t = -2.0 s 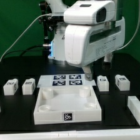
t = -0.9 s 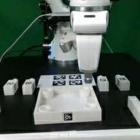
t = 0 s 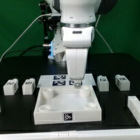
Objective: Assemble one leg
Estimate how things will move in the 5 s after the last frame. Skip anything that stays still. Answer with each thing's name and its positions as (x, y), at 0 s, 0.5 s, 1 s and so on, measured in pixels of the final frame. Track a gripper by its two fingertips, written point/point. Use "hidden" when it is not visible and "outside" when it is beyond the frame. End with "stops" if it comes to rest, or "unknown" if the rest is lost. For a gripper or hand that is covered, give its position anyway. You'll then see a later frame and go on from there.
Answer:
white square tabletop: (67, 105) (67, 105) (67, 105) (67, 105) (66, 104) (65, 105) (68, 106) (93, 112) (104, 116) stops
gripper: (78, 87)/(78, 77) (76, 87)/(77, 78) (67, 93)/(67, 84) (64, 97)/(64, 88) (64, 93)/(64, 92) (64, 93)/(64, 92) (65, 93)/(65, 92) (88, 98)/(88, 98) (96, 103)/(96, 102) (96, 103)/(95, 102) (96, 108)/(94, 98)

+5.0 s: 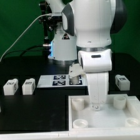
gripper: (96, 108)/(94, 98) (96, 109)/(94, 97) (97, 104)/(96, 94) (110, 91)/(120, 82) (121, 84)/outside (119, 83)/outside (117, 81)/(138, 80) (115, 79)/(136, 78) (116, 81)/(136, 81) (113, 83)/(132, 83) (117, 83)/(129, 84)

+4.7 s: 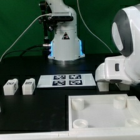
white table leg with tags: (122, 83) (122, 83) (122, 82) (123, 75) (124, 67) (128, 61) (137, 58) (135, 60) (134, 66) (137, 76) (136, 87)
gripper: (113, 83)/(132, 84) (118, 83)/(127, 84) (118, 83)/(127, 84) (119, 78)/(128, 78) (116, 62)/(126, 61) (123, 60)/(133, 59) (132, 52)/outside (124, 54)/(134, 52) (130, 64)/outside (131, 69)/outside (128, 78)/outside

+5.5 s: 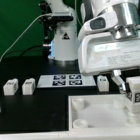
white table leg with tags: (135, 97) (135, 101) (135, 102) (135, 101) (136, 99) (136, 98) (134, 102) (134, 105) (134, 104) (133, 106) (133, 106)
gripper: (128, 92)/outside (129, 96)/outside (128, 96)/outside (128, 95)/outside (129, 94)/outside (128, 92)/outside (126, 95)/(138, 93) (127, 100)/(139, 97) (127, 99)/(139, 96) (127, 100)/(139, 98) (125, 100)/outside

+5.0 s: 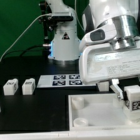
white table leg with tags: (133, 106) (132, 106) (132, 106) (132, 106) (132, 106) (132, 106) (134, 106) (134, 107) (131, 107) (132, 105) (136, 105)
gripper: (125, 100)/outside (119, 101)/outside (119, 101)/outside (119, 91)/outside (121, 94)/outside (121, 101)/outside (126, 101)/outside (127, 101)/outside (124, 101)/(139, 101) (125, 99)/(136, 102) outside

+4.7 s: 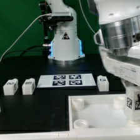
white table leg with tags: (134, 104) (137, 105) (138, 105) (138, 105) (138, 105) (136, 105) (134, 105) (133, 107) stops
gripper: (134, 97)/outside outside (136, 94)/outside (129, 98)/outside (124, 103)/outside (127, 103)/outside (126, 103)/outside (129, 103)/outside (133, 103)/outside (125, 101)/outside (118, 104)/outside

